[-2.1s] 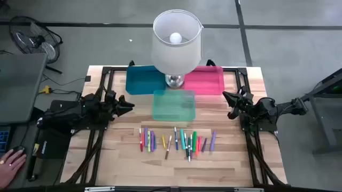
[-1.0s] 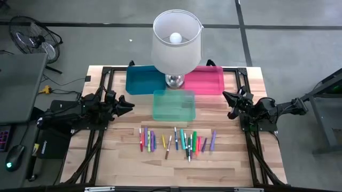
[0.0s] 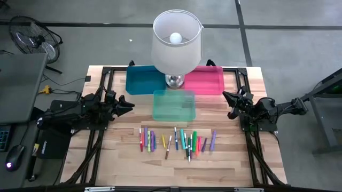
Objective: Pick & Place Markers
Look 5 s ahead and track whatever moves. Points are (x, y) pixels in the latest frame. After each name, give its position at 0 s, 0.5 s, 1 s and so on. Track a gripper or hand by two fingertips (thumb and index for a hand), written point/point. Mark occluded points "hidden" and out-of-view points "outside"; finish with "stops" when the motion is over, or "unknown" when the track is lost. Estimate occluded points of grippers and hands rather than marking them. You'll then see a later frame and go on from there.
robot's right gripper: (223, 92)/(223, 92) (223, 92)/(223, 92) (223, 92)/(223, 92) (220, 95)/(220, 95) (217, 95)/(217, 95) (204, 106)/(204, 106) (204, 113)/(204, 113) (206, 118)/(206, 118) (220, 124)/(220, 124) (218, 132)/(218, 132) (211, 137)/(217, 137)

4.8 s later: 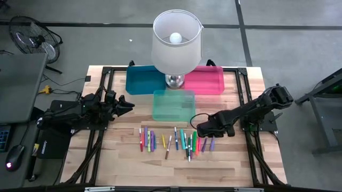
thick lavender marker: (213, 141) (213, 141) (213, 141) (213, 141) (213, 138) (212, 124) (212, 107) (214, 88) (218, 81) stops
robot's right gripper: (213, 136)/(215, 136) (211, 138)/(219, 139) (212, 140)/(220, 141) (211, 141)/(217, 142) (214, 141)/(216, 141) (211, 130)/(212, 130) (208, 108)/(210, 108) (211, 85)/(212, 84) (215, 82)/(216, 80) stops

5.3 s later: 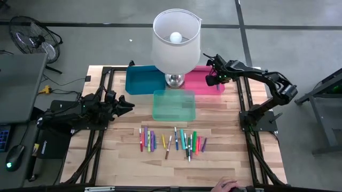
thick green marker: (194, 142) (194, 142) (194, 142) (194, 142) (194, 142) (195, 142) (195, 142) (197, 141) (200, 138) (205, 127) (212, 104)
short orange crayon: (197, 148) (197, 148) (197, 148) (197, 148) (197, 148) (197, 148) (197, 148) (200, 148) (204, 148) stops
hand on the right: (230, 191)/(239, 186) (236, 191)/(247, 190) outside outside outside outside outside outside outside outside outside
robot's right gripper: (216, 82)/(219, 81) (214, 81)/(221, 80) (216, 92)/(222, 91) (209, 117)/(215, 116) (197, 130)/(204, 130) (194, 134)/(200, 134) (194, 134)/(199, 134) (197, 134)/(200, 134) (198, 131)/(200, 131) (204, 119)/(206, 119) (211, 96)/(213, 96)

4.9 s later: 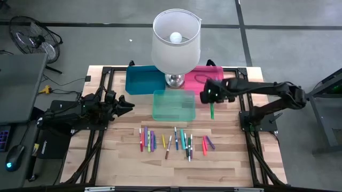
thick green marker: (212, 108) (215, 89) (215, 83) (211, 83) stops
hand on the right: outside (235, 191)/(244, 191) (236, 190)/(246, 185) (233, 186)/(241, 178) (233, 187)/(242, 179) (238, 191)/(248, 186) outside outside outside outside outside
robot's right gripper: (210, 100)/(212, 100) (213, 81)/(215, 81) (212, 72)/(214, 72) (210, 76)/(212, 75) (210, 75)/(214, 75) (217, 81)/(222, 80) (217, 97)/(222, 96) (209, 117)/(215, 117) (193, 134)/(198, 132) (182, 139)/(187, 138) (180, 138)/(186, 136)

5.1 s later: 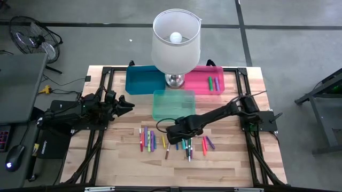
thick turquoise marker: (183, 139) (183, 139) (183, 139) (183, 139) (183, 139) (184, 139) (188, 136) (200, 124) (216, 102) (216, 85) (213, 81)
thin purple and white marker: (191, 146) (191, 146) (191, 146) (191, 146) (192, 146) (197, 146) (202, 146) stops
thin green and white marker: (189, 149) (189, 149) (189, 149) (189, 149) (190, 149) (194, 149) (199, 149) stops
thin black and white marker: (186, 145) (186, 145) (186, 145) (186, 145) (187, 145) (191, 145) (196, 144) stops
robot's right gripper: (180, 139)/(186, 137) (180, 138)/(185, 137) (180, 138)/(185, 136) (180, 139)/(185, 138) (181, 141)/(186, 139) (184, 140)/(185, 140) (186, 138)/(188, 138) (202, 126)/(204, 125) (218, 100)/(221, 100) (215, 82)/(217, 81) (211, 80)/(213, 80)

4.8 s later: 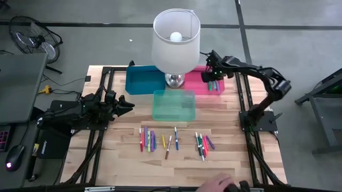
hand on the right: (224, 190)/(234, 181) (223, 185)/(232, 173) (227, 185)/(236, 174) (232, 190)/(240, 188) outside outside outside outside outside outside outside
robot's right gripper: (212, 79)/(213, 79) (212, 80)/(213, 80) (211, 80)/(216, 79) (219, 84)/(225, 82) (220, 105)/(226, 104) (215, 128)/(221, 127) (210, 142)/(214, 139) (210, 142)/(215, 139) (209, 142)/(214, 139) (210, 143)/(214, 140) (213, 141)/(214, 141)

